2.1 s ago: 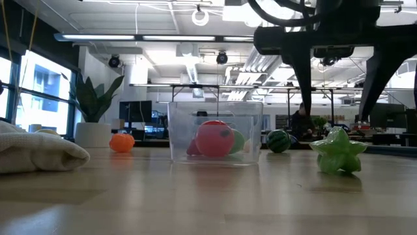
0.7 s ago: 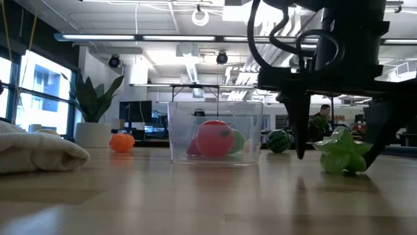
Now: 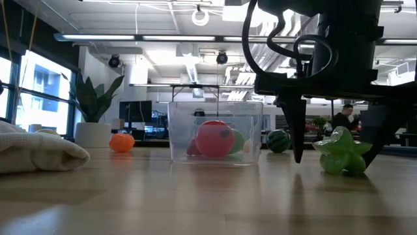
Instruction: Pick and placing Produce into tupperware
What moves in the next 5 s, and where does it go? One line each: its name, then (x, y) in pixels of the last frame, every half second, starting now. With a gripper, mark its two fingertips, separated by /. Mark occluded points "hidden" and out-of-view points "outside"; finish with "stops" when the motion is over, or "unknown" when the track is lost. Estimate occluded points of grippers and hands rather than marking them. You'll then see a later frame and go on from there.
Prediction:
green star fruit: (342, 151) (341, 151) (340, 149) (326, 129) (294, 80) (238, 65) (236, 99) (236, 114) (236, 117) stops
robot's right gripper: (302, 168)/(362, 178) (309, 171)/(361, 178) (314, 172)/(359, 178) (297, 152)/(338, 158) (273, 84)/(307, 89) (223, 73)/(248, 79) (218, 114)/(243, 117) (219, 127)/(245, 128) stops

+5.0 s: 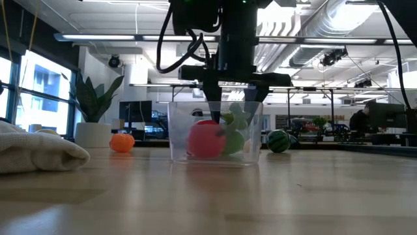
green star fruit: (236, 117) (233, 121) (231, 125) (233, 135) (235, 146) stops
robot's right gripper: (219, 129)/(244, 130) (219, 134)/(244, 134) (213, 136)/(239, 136) (213, 136)/(238, 136) (207, 135)/(240, 137) (201, 103)/(235, 108) (219, 45)/(249, 51) (268, 88)/(289, 83) (273, 122)/(291, 124) (268, 124)/(286, 128) (267, 135)/(289, 138)

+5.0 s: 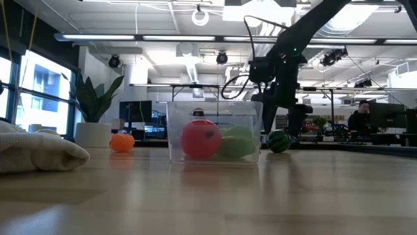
small striped watermelon: (278, 141) (278, 141) (275, 141) (273, 141) (272, 141) (269, 125) (262, 102) (252, 97) (241, 92) (237, 95) (236, 104)
robot's right gripper: (267, 135)/(289, 138) (265, 144)/(287, 147) (264, 146)/(286, 149) (263, 145)/(280, 148) (263, 145)/(280, 148) (263, 140)/(279, 143) (251, 96)/(265, 104) (226, 67)/(237, 82) (227, 72)/(233, 85) (240, 99)/(241, 107) (239, 114)/(237, 120)

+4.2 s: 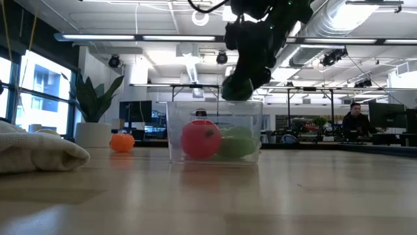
small striped watermelon: (237, 89) (237, 98) (236, 107) (235, 116) (234, 117) (233, 119) (234, 124) (235, 130) (235, 136) stops
red tomato: (201, 139) (201, 139) (201, 139) (201, 139) (200, 139) (198, 139) (196, 139) (193, 139) stops
robot's right gripper: (232, 87)/(236, 98) (242, 106)/(241, 113) (237, 117)/(236, 123) (239, 122)/(234, 127) (235, 119)/(231, 126) (236, 122)/(231, 129) (236, 122)/(230, 130) (236, 120)/(229, 127) (232, 89)/(234, 95) (246, 78)/(265, 88) (238, 110)/(262, 120)

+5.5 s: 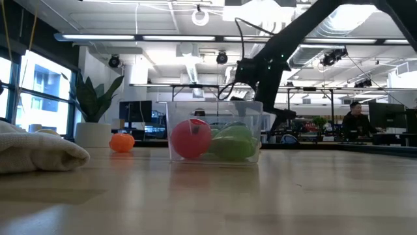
yellow oblong toy vegetable: (249, 147) (249, 147) (249, 147) (249, 147) (249, 147) (249, 147) (250, 147) (251, 147) (238, 127) (222, 103) (206, 79)
robot's right gripper: (241, 133)/(265, 141) (242, 138)/(266, 145) (243, 142)/(267, 149) (241, 146)/(265, 152) (244, 147)/(265, 152) (246, 149)/(265, 153) (247, 150)/(263, 154) (249, 150)/(261, 153) (248, 150)/(258, 153) (233, 130)/(242, 133) (203, 81)/(208, 87)

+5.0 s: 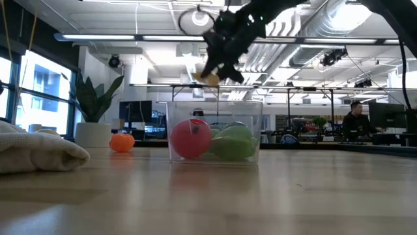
yellow oblong toy vegetable: (206, 79) (207, 65) (205, 70) (210, 91) (215, 104) (216, 104) (219, 112) (223, 119) stops
robot's right gripper: (203, 81)/(208, 87) (198, 53)/(199, 61) (205, 67)/(204, 74) (216, 101)/(217, 106) (213, 109)/(218, 113) (212, 109)/(220, 113) (215, 115)/(223, 118) (221, 127)/(229, 128) (221, 132)/(230, 133) (218, 132)/(228, 133) (215, 131)/(226, 132)

